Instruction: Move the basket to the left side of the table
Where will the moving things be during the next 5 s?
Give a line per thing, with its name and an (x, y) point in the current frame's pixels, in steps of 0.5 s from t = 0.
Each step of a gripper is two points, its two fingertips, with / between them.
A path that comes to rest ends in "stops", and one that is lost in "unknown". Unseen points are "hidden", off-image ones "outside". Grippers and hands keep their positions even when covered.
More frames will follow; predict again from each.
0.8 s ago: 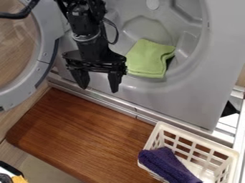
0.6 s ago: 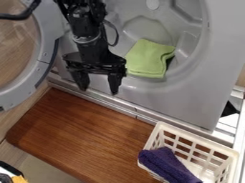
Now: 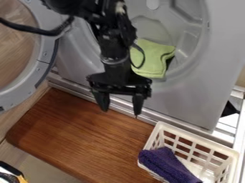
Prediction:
white plastic basket: (189, 160) (189, 160) (189, 160) (188, 160) (186, 158) (176, 154) (161, 149) (130, 125) (103, 110) (94, 117) (93, 123)
purple towel: (169, 167) (169, 167) (171, 168) (172, 168) (172, 166) (164, 162) (150, 156) (121, 134) (95, 119) (88, 125) (88, 131)
black robot gripper: (105, 112)/(137, 115) (116, 130)/(147, 134) (125, 141)/(151, 145) (133, 150)/(154, 154) (138, 151)/(151, 153) (132, 144)/(141, 146) (119, 131)/(127, 135) (90, 113)/(98, 116) (66, 101)/(74, 104) (59, 109)/(67, 112) (59, 116)/(70, 119)

